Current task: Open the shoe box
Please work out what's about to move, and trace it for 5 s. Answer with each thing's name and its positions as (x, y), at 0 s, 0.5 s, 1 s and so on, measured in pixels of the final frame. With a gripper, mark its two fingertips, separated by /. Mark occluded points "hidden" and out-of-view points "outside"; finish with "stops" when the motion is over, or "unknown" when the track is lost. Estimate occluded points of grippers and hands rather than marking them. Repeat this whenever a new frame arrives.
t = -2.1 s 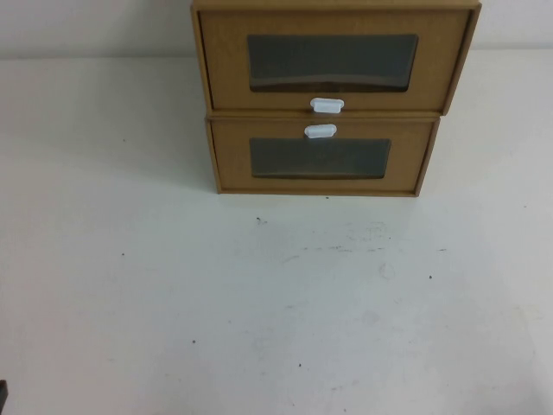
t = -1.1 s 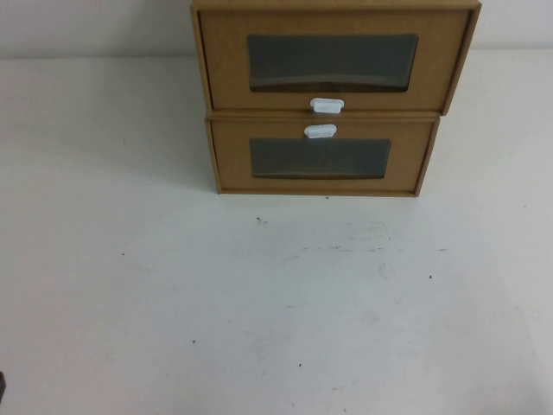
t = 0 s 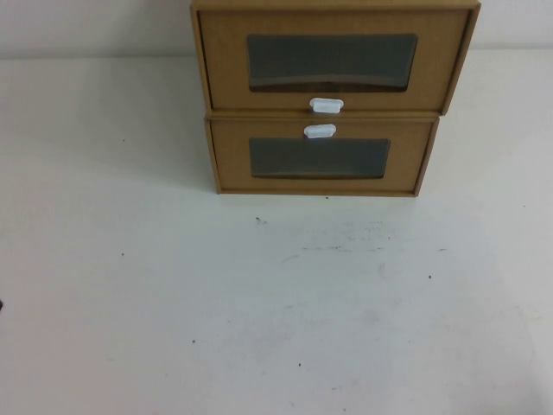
right gripper: outside outside outside outside outside outside outside outside (416, 165)/(442, 165) (325, 159)/(350, 162) (324, 155)/(345, 157)

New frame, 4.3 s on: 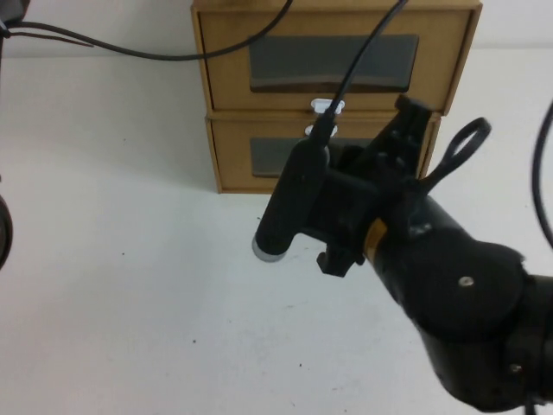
cardboard shoe box drawer with white handle: (333, 59) (333, 59) (333, 59) (333, 59) (333, 59) (333, 59) (333, 59) (333, 58) (336, 57) (338, 58) (350, 78)
two-tier cardboard shoe box housing: (328, 86) (328, 86) (328, 86) (328, 86) (328, 86) (328, 86) (328, 86) (329, 86) (331, 86) (334, 86) (341, 92)
right gripper: (330, 154)/(356, 156) (318, 168)/(340, 170) (333, 136)/(353, 138) (339, 109)/(357, 111) (314, 102)/(333, 104) (337, 100)/(353, 101) (329, 103)/(343, 104) (326, 100)/(338, 101) (327, 99)/(338, 100) (329, 101)/(339, 102) (343, 133)/(353, 134)

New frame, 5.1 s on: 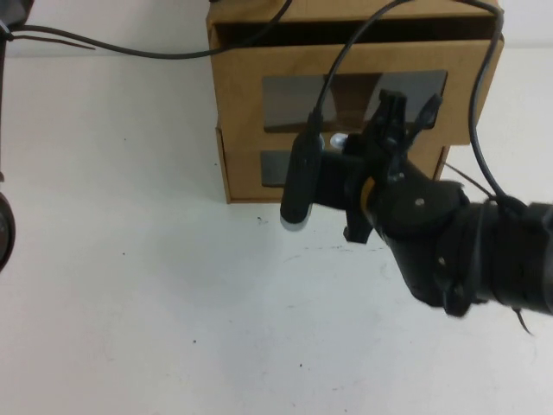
cardboard shoe box drawer with white handle: (353, 83) (356, 99) (360, 115) (364, 132) (368, 152) (372, 171) (363, 186) (358, 196) stops
two-tier cardboard shoe box housing: (342, 93) (344, 98) (346, 103) (347, 108) stops
left gripper: outside outside outside (369, 4)/(369, 18) (367, 7)/(366, 22) (365, 10)/(363, 26) (357, 4)/(355, 16) (353, 1)/(350, 10) outside outside (0, 257)/(12, 261)
right gripper: (347, 141)/(357, 142) (347, 165)/(357, 166) (347, 188)/(358, 190) (348, 215)/(361, 217) (357, 253)/(370, 255) (366, 290)/(380, 292) (363, 321)/(380, 322) (350, 346)/(377, 333) (335, 356)/(373, 322) outside outside

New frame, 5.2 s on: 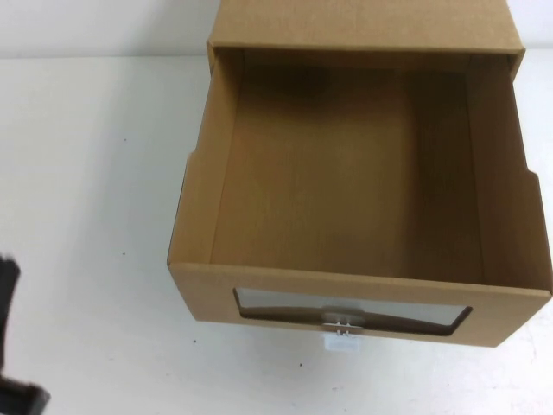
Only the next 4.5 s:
left gripper: (0, 257)/(12, 261) (19, 294)/(31, 298) (38, 331)/(49, 335) (38, 331)/(49, 335) (38, 331)/(49, 335) (39, 332)/(50, 336) (41, 335)/(53, 338) stops

